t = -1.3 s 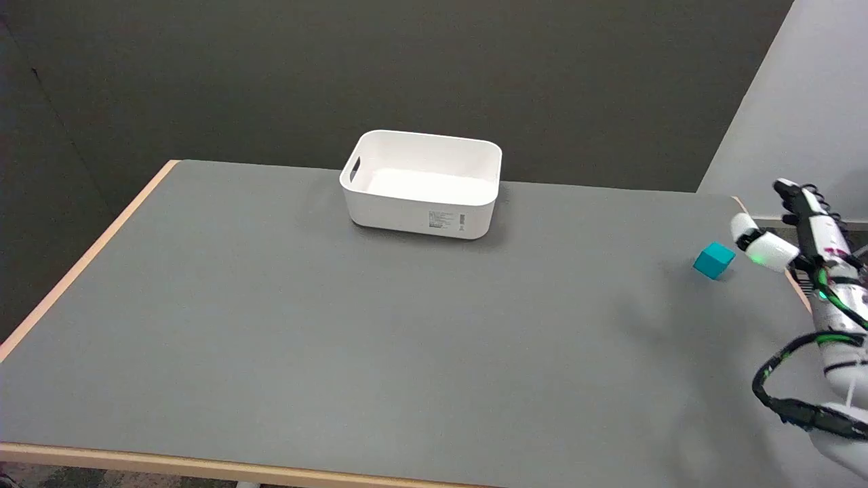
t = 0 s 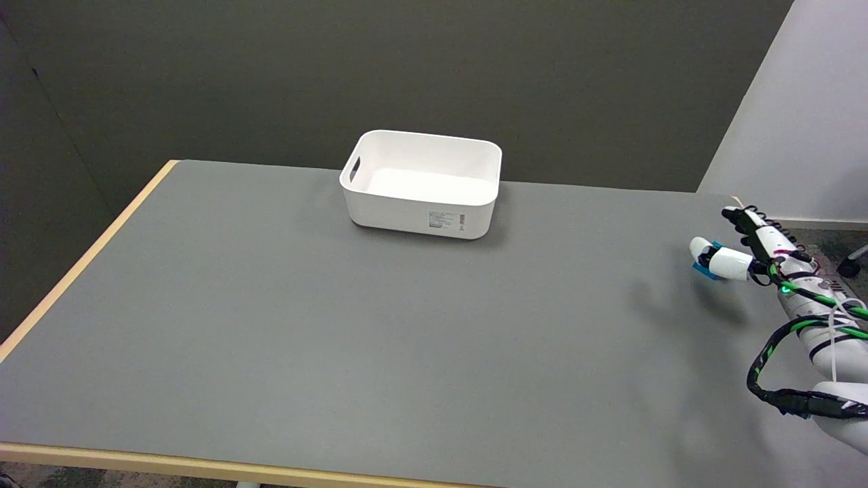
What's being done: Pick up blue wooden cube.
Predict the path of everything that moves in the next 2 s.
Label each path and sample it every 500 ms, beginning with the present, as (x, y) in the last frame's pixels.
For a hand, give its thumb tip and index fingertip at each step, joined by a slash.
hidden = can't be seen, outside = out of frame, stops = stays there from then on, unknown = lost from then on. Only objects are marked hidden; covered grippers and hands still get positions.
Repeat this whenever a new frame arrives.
blue wooden cube: (713, 260) (713, 260) (713, 264) (698, 224) (686, 191)
white and black robot hand: (696, 244)/(724, 211) (693, 259)/(715, 226) (689, 270)/(705, 244) (672, 228)/(691, 203) (658, 195)/(679, 169)

